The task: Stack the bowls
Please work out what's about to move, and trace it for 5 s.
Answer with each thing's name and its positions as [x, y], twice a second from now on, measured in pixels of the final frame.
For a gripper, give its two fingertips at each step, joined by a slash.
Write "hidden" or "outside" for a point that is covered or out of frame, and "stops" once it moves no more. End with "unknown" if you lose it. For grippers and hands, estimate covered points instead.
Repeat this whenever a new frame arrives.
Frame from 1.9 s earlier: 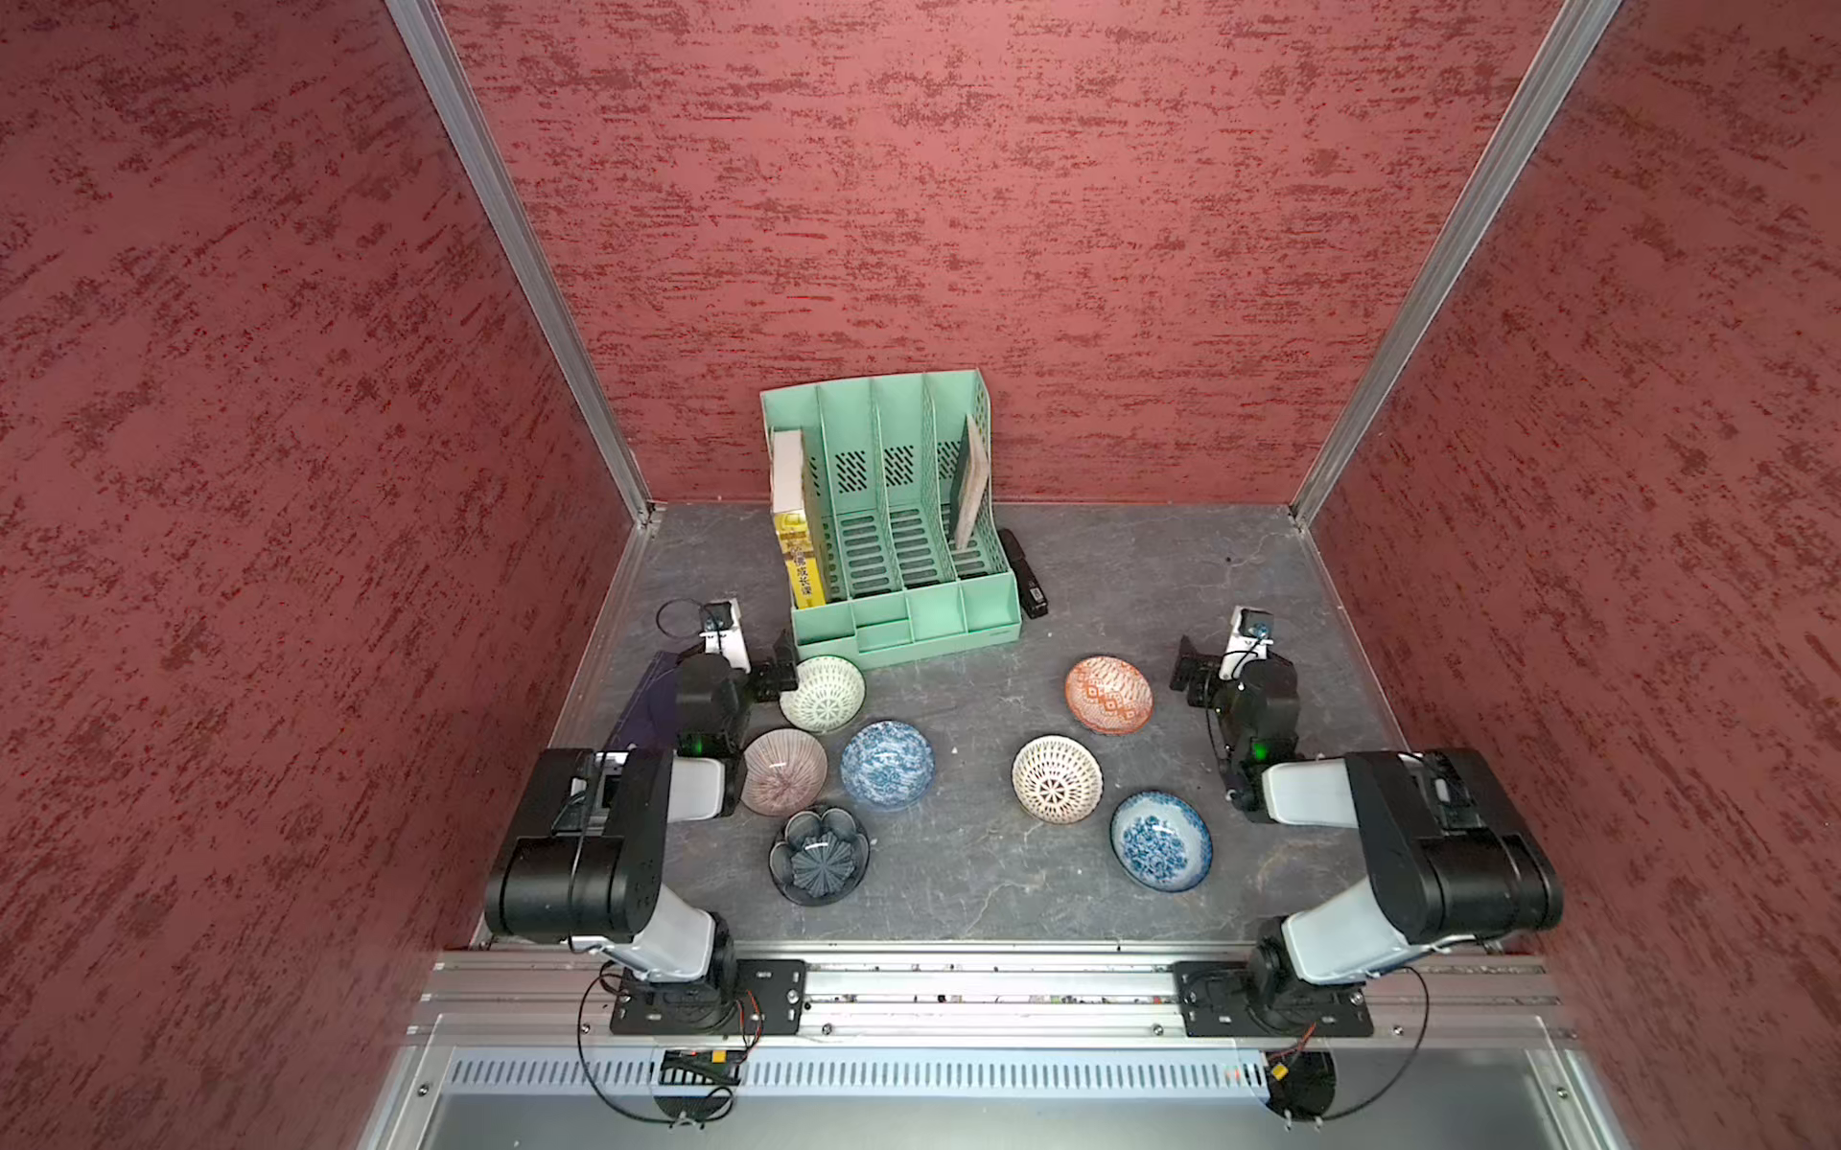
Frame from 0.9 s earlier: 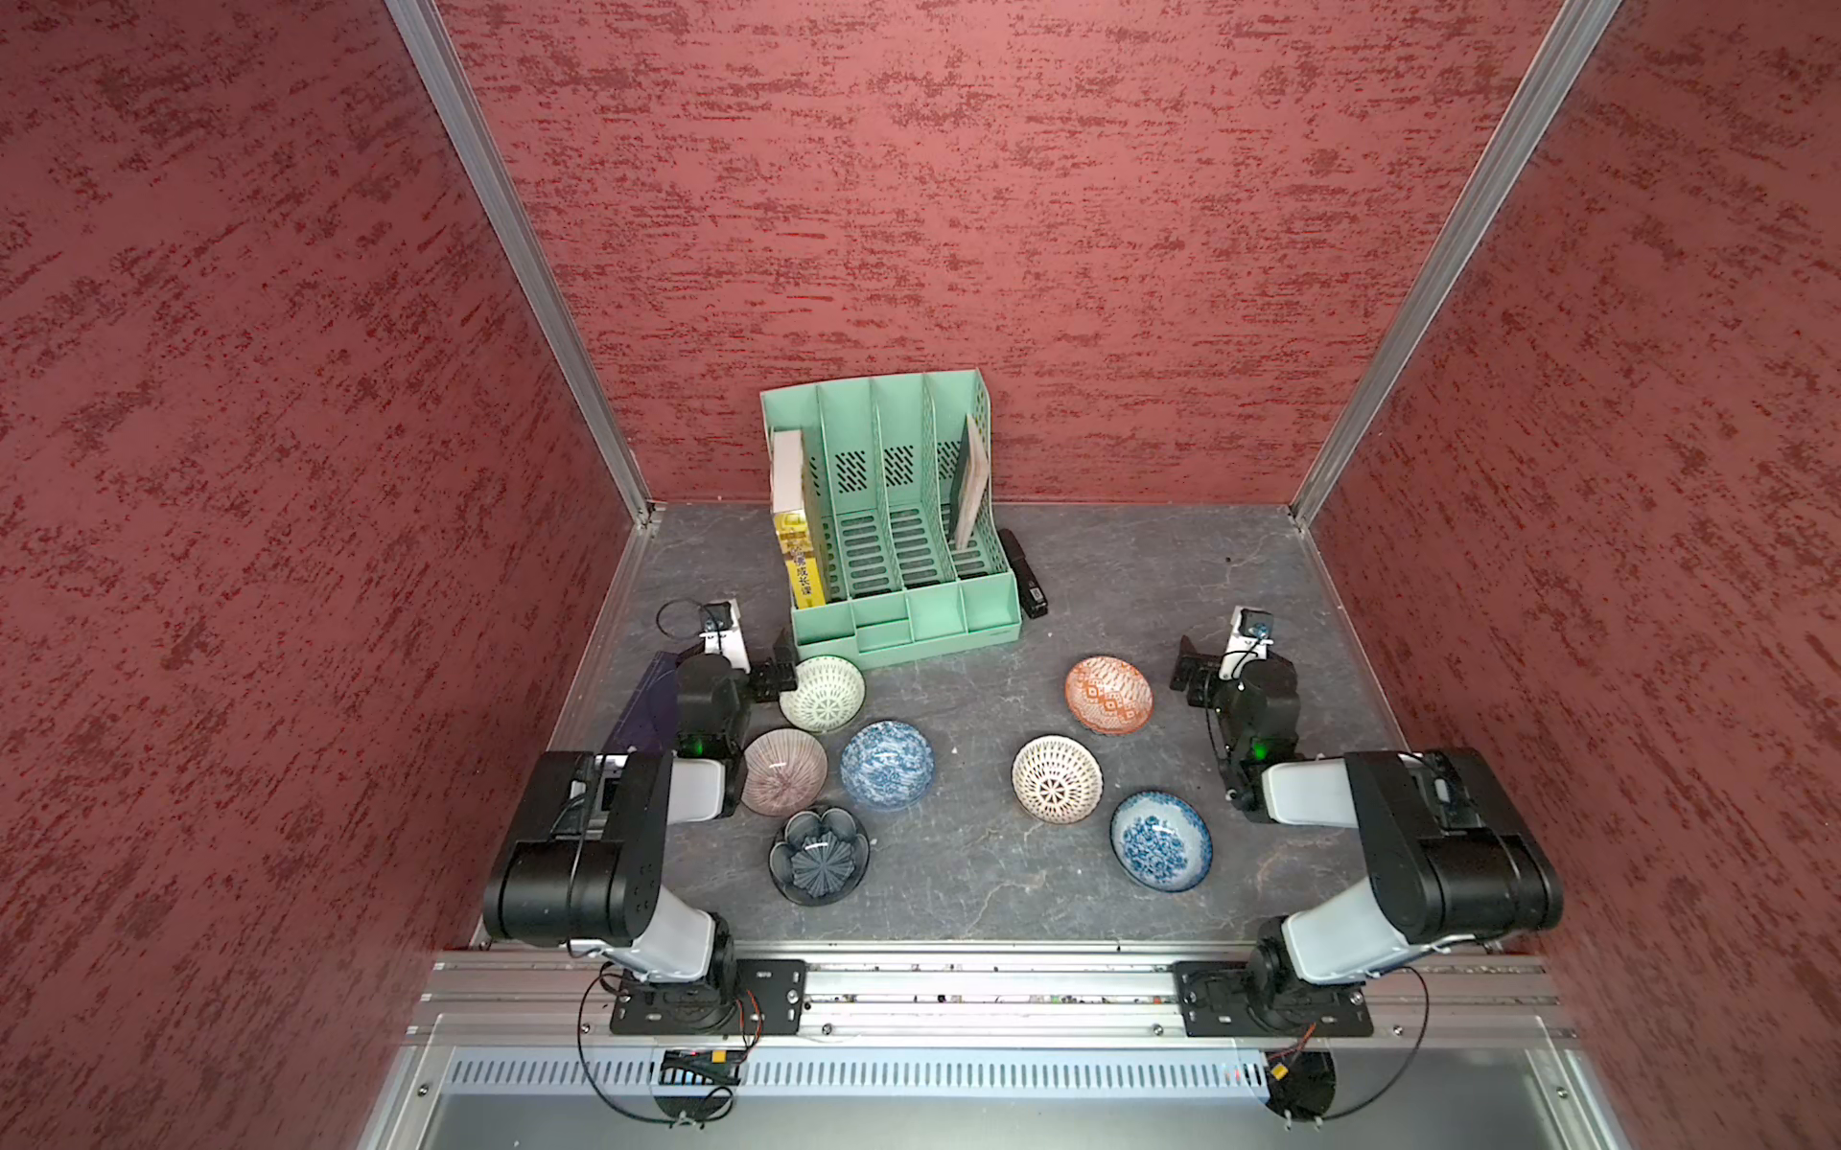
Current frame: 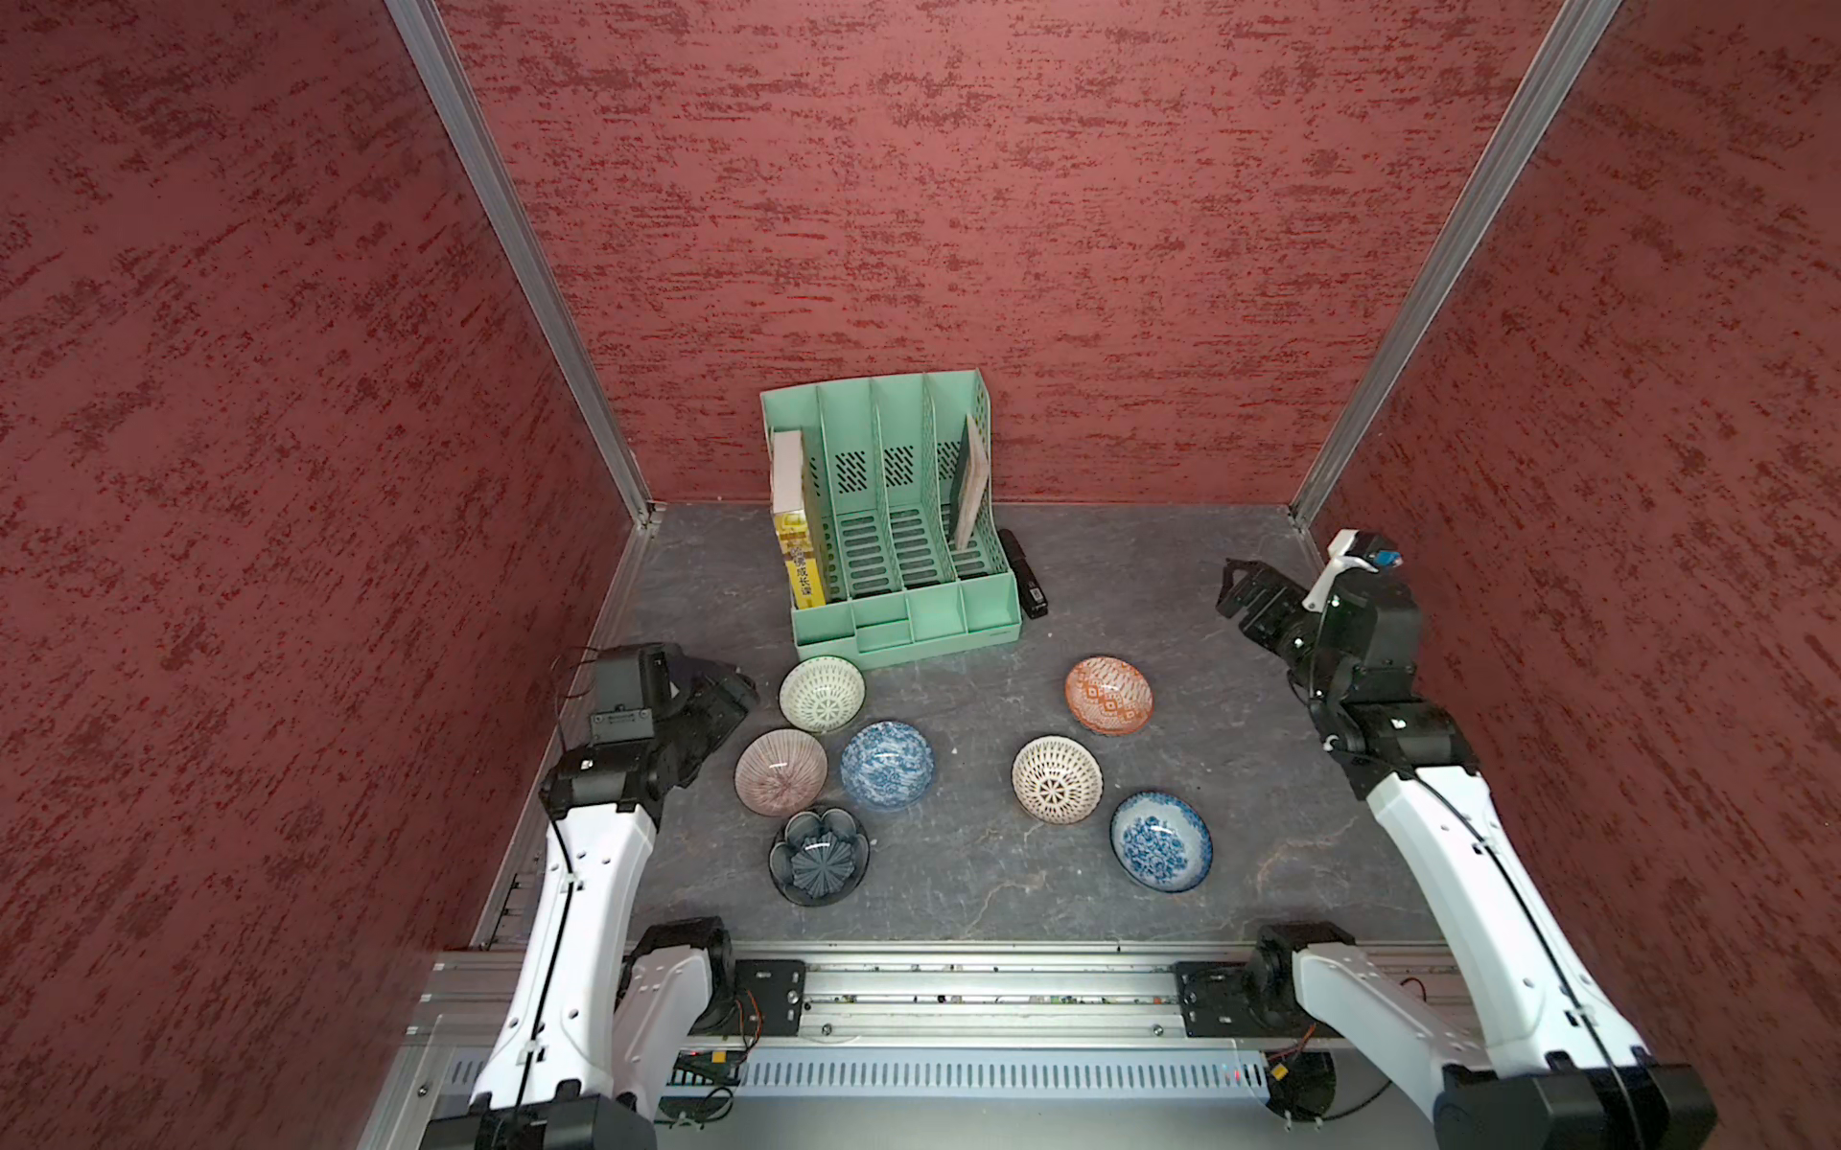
pink patterned bowl: [782, 770] [782, 770] [782, 770] [780, 767] [774, 752] [762, 703] [909, 697] [992, 715] [1007, 719] stops
robot's left gripper: [707, 734]/[751, 682] [723, 809]/[754, 762] [732, 808]/[751, 782] [741, 804]/[750, 792] [745, 801]/[748, 797] [725, 756]/[729, 752] [868, 705]/[873, 703] [956, 716]/[961, 716] stops
robot's right gripper: [1230, 564]/[1290, 603] [1180, 639]/[1232, 675] [1170, 648]/[1221, 684] [1170, 647]/[1220, 685] [1173, 651]/[1223, 688] [1174, 652]/[1222, 688] [1152, 635]/[1192, 660] [1082, 670]/[1115, 683] [1043, 711]/[1068, 716] [1043, 727]/[1059, 728] [1049, 731]/[1053, 732]

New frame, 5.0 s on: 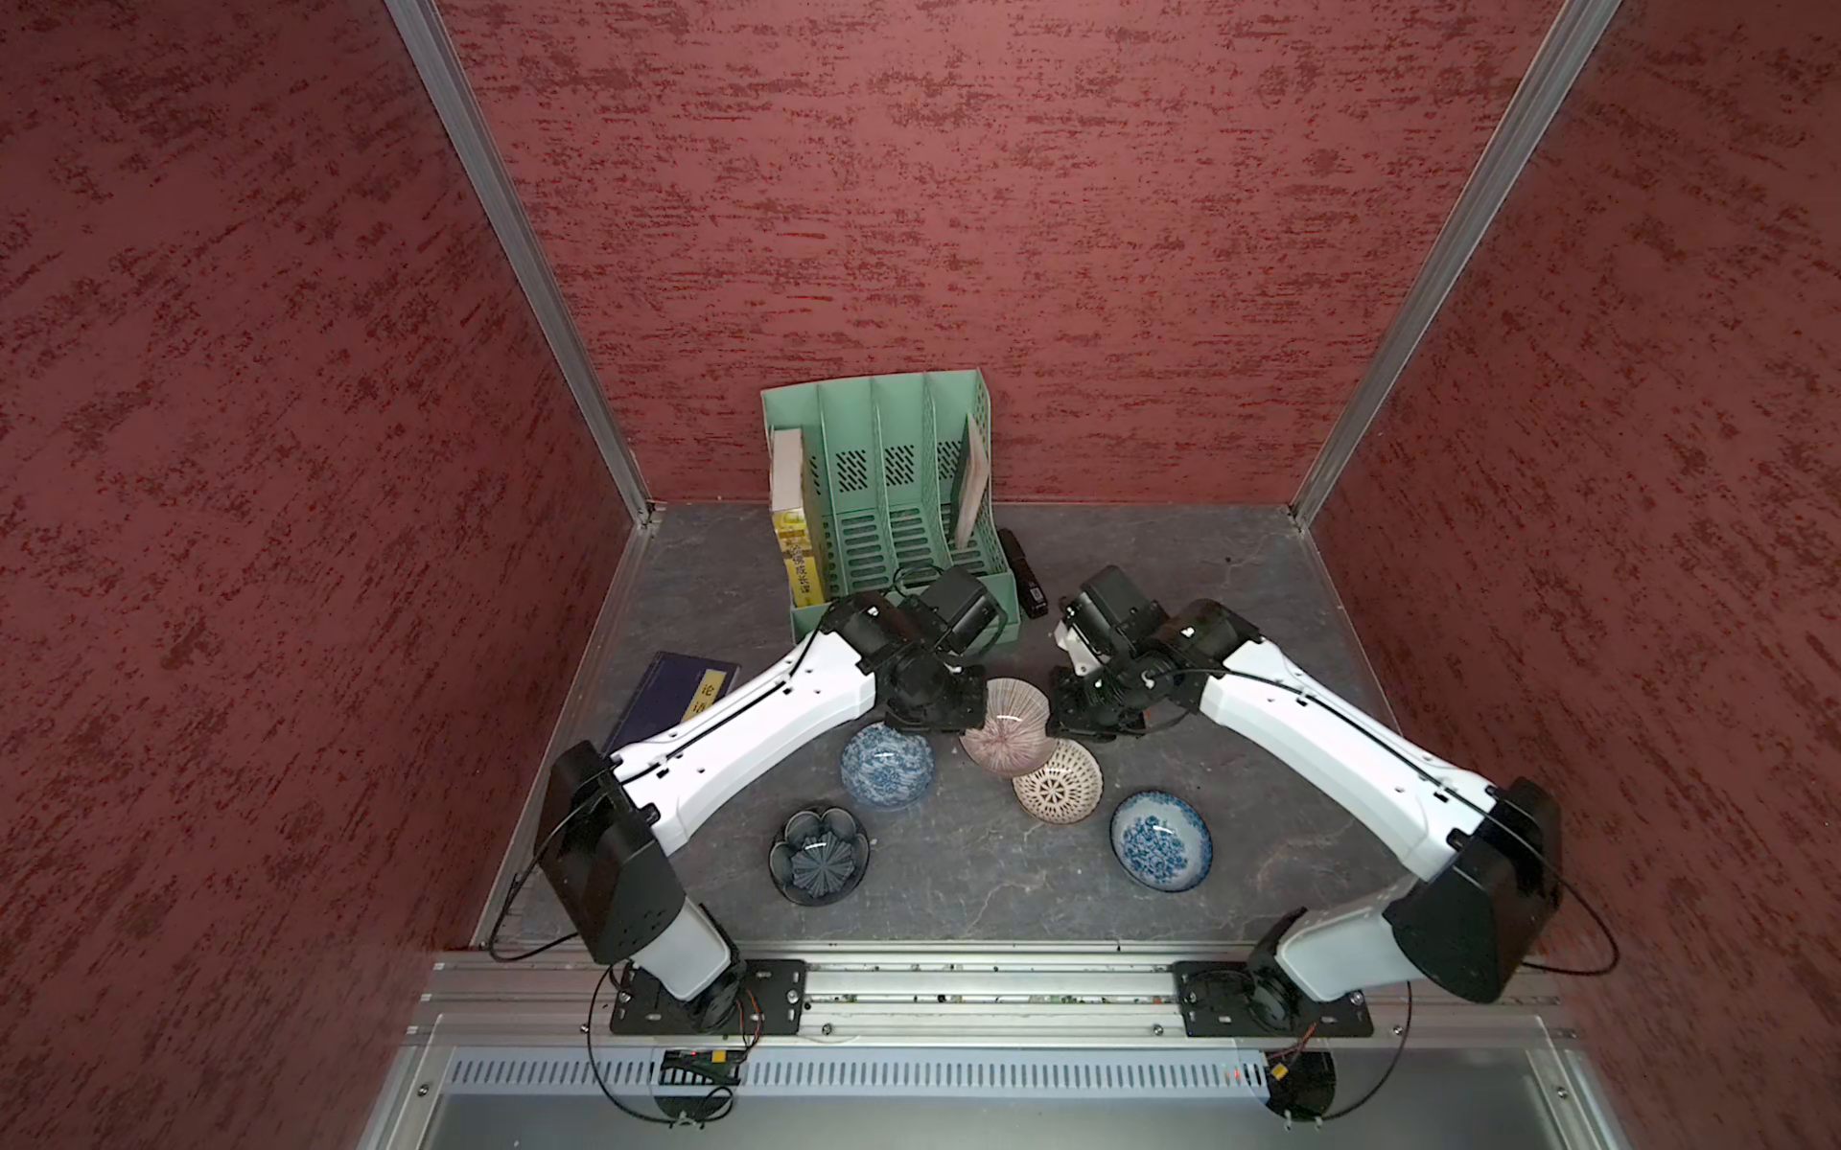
pink patterned bowl: [1007, 724] [1018, 723] [1051, 734] [1055, 760] stops
robot's left gripper: [961, 723]/[965, 723] [835, 708]/[899, 690] [790, 738]/[843, 711] stops
robot's right gripper: [1049, 731]/[1053, 732] [1058, 724]/[1062, 724] [1091, 741]/[1095, 742] [1096, 761]/[1100, 762] stops

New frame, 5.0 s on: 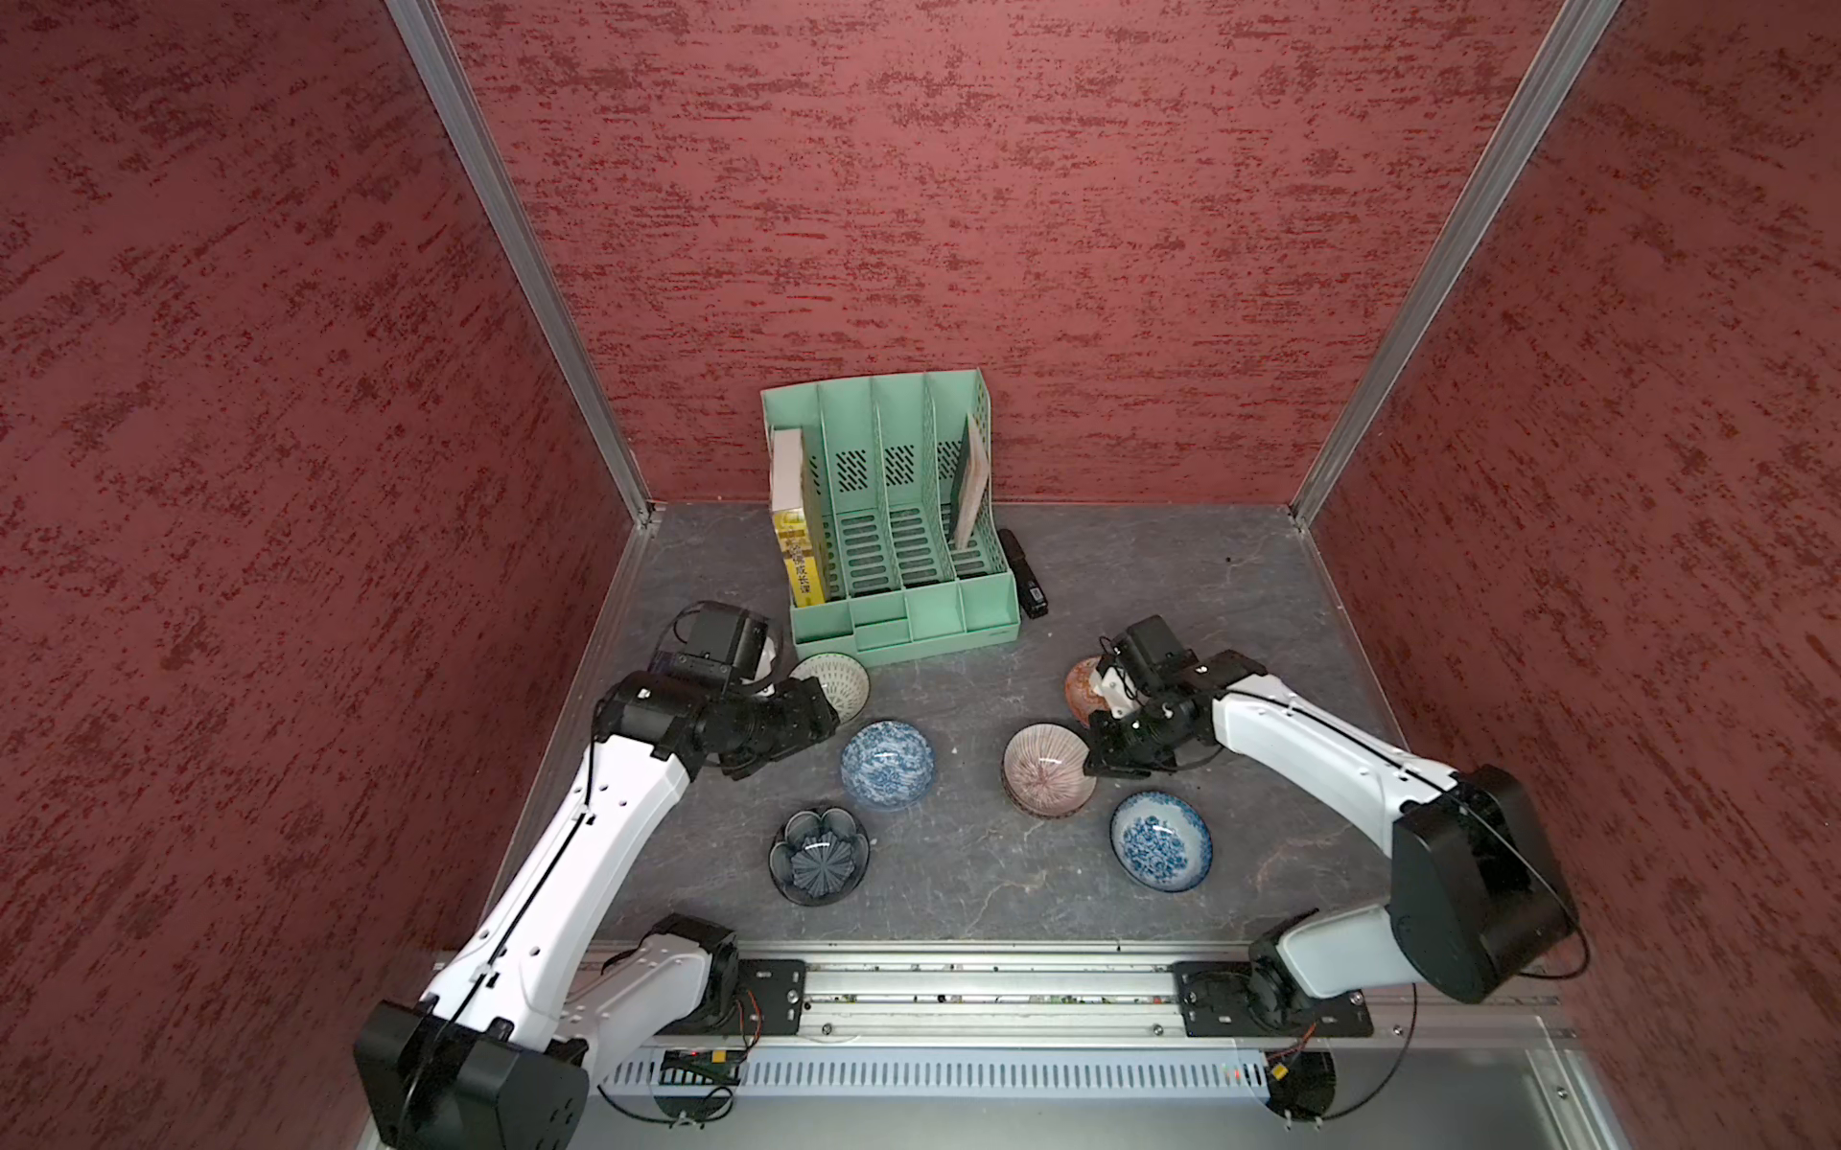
robot's right gripper: [1085, 771]/[1089, 771] [1083, 772]/[1087, 773] [1079, 773]/[1083, 773] [1086, 773]/[1089, 774] [1085, 774]/[1089, 774] [1079, 773]/[1088, 774] [1081, 771]/[1094, 772] [1083, 774]/[1091, 775] [1084, 774]/[1087, 775] [1069, 774]/[1088, 777] [1068, 733]/[1097, 736]

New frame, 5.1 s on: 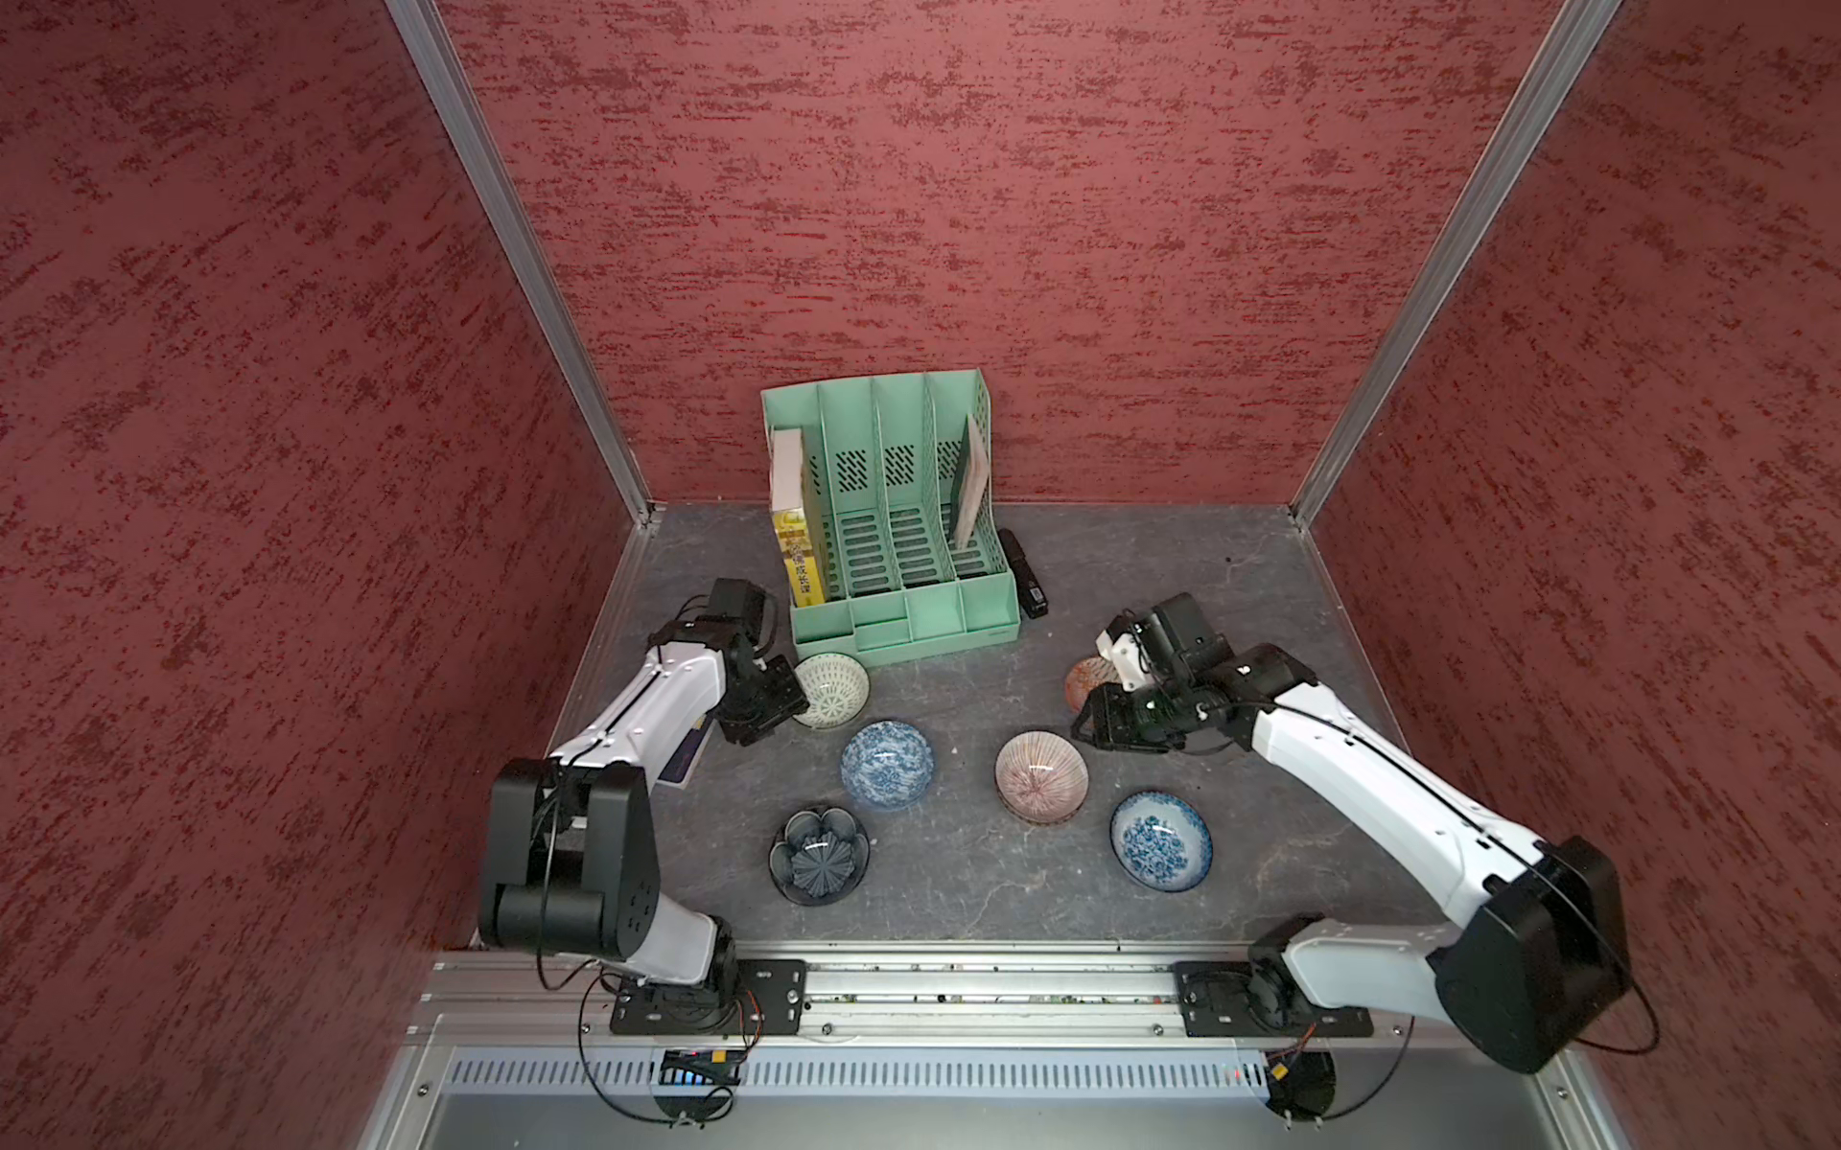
pale green patterned bowl: [826, 690] [826, 690] [826, 690] [847, 688] [966, 729] [1007, 740] [1022, 742] [1027, 742] [1024, 750] [1044, 762] [1041, 762]
robot's left gripper: [774, 729]/[805, 709] [786, 708]/[797, 701] [789, 708]/[792, 706] [798, 696]/[802, 695] [927, 731]/[931, 731] [967, 734]/[971, 734] [976, 735]/[980, 735] [972, 734]/[991, 735] [880, 715]/[936, 707] [797, 763]/[851, 741] [798, 765]/[851, 743]

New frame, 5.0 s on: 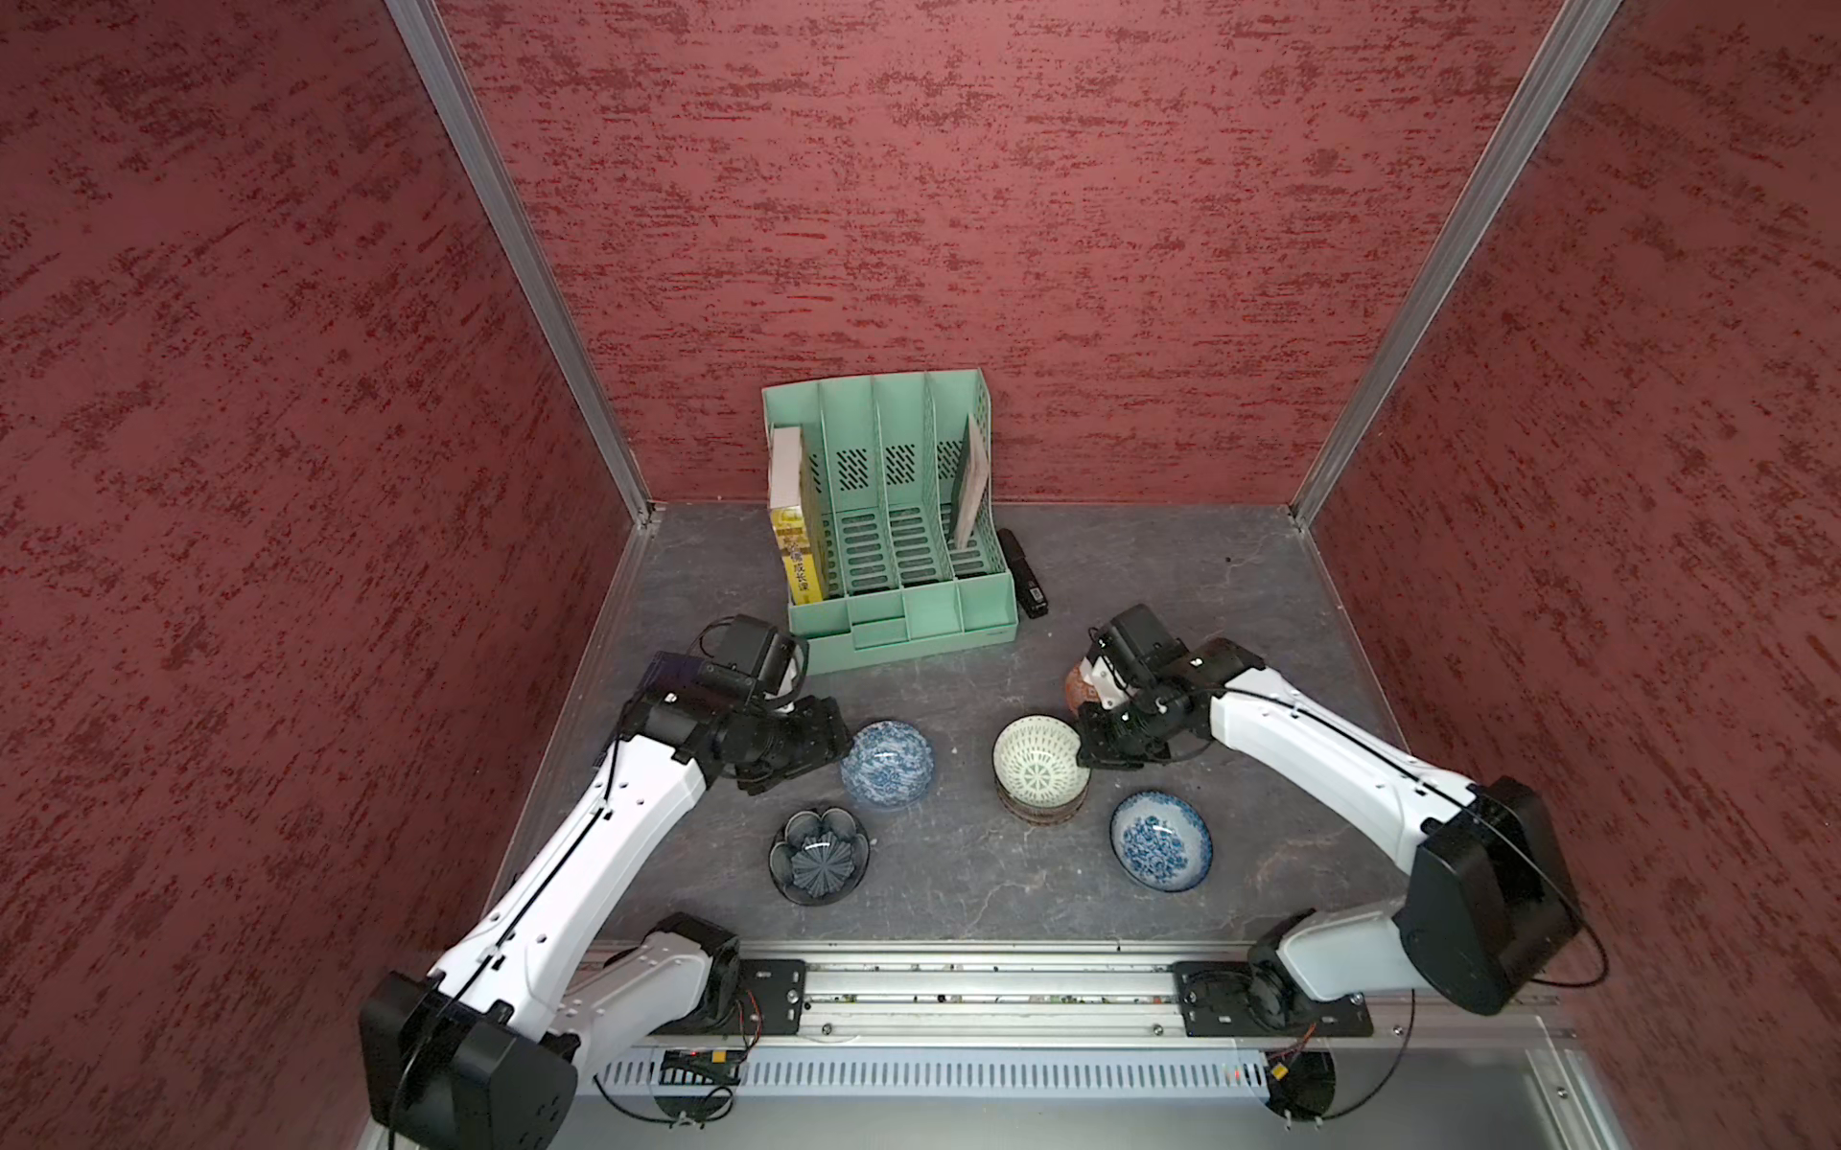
robot's left gripper: [798, 765]/[851, 743] [798, 767]/[851, 745] [798, 770]/[851, 748] [799, 772]/[852, 749] [800, 776]/[852, 753] [771, 841]/[823, 810] [768, 901]/[809, 877] [783, 901]/[799, 892] [785, 900]/[797, 892] stops
robot's right gripper: [1080, 761]/[1084, 761] [1083, 765]/[1087, 766] [1082, 767]/[1086, 768] [1080, 769]/[1084, 769] [1078, 770]/[1084, 770] [1066, 736]/[1100, 737] [1077, 713]/[1108, 714] stops

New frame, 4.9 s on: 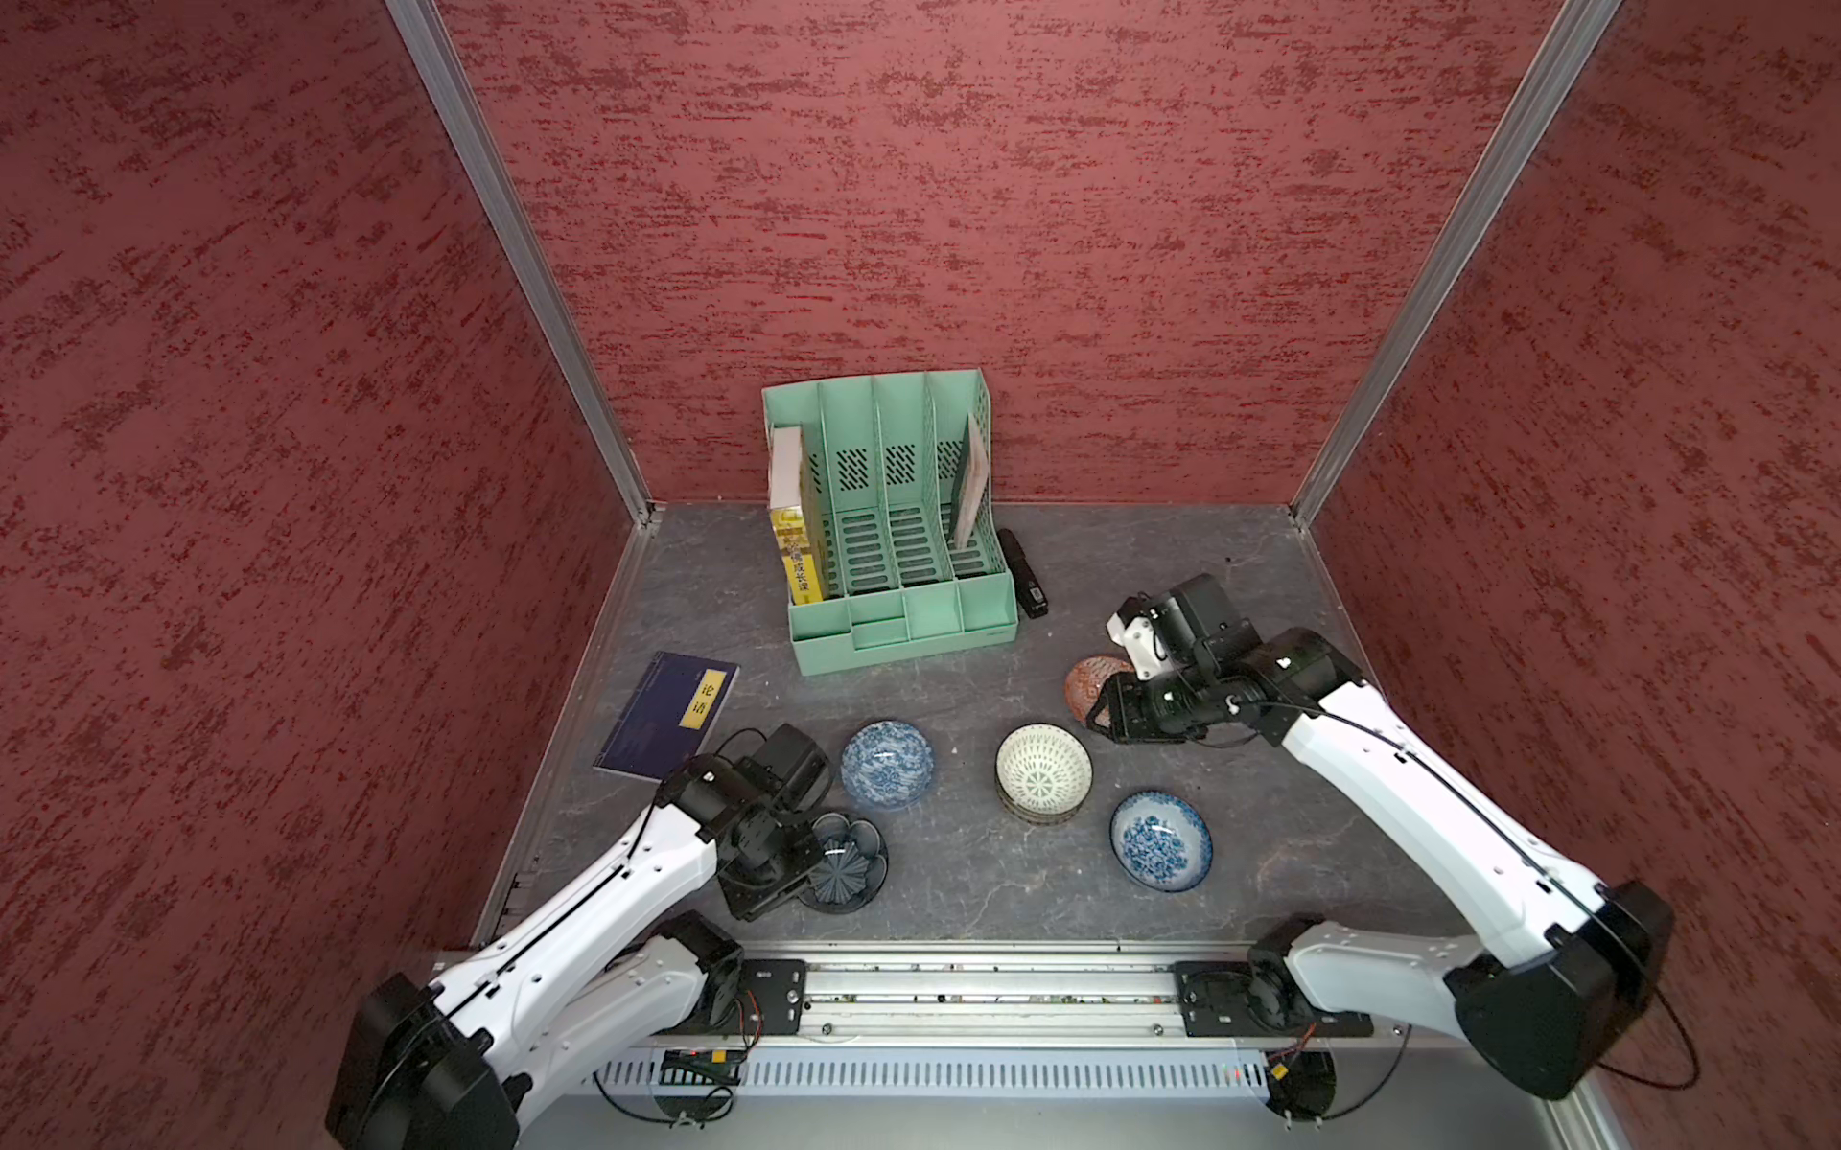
dark petal-patterned bowl: [837, 860] [849, 857] [941, 756] [996, 742] [1008, 744] [1010, 748] [1009, 750] [1007, 745] [1039, 745] [1041, 762] [1041, 764]
robot's left gripper: [795, 894]/[799, 892] [803, 885]/[807, 882] [895, 772]/[900, 771] [955, 750]/[958, 749] [961, 751]/[965, 750] [961, 753]/[965, 752] [963, 756]/[967, 755] [908, 720]/[966, 709] [827, 761]/[881, 741] [822, 773]/[876, 753] [821, 779]/[875, 759]
robot's right gripper: [1088, 723]/[1113, 724] [1086, 723]/[1110, 724] [1071, 708]/[1096, 709] [1052, 725]/[1075, 725] [1046, 739]/[1062, 739] [1044, 749]/[1054, 748] [1048, 750]/[1053, 750] [1048, 741]/[1053, 741] [1082, 748]/[1086, 749] [1082, 763]/[1086, 763] [1081, 765]/[1086, 765]

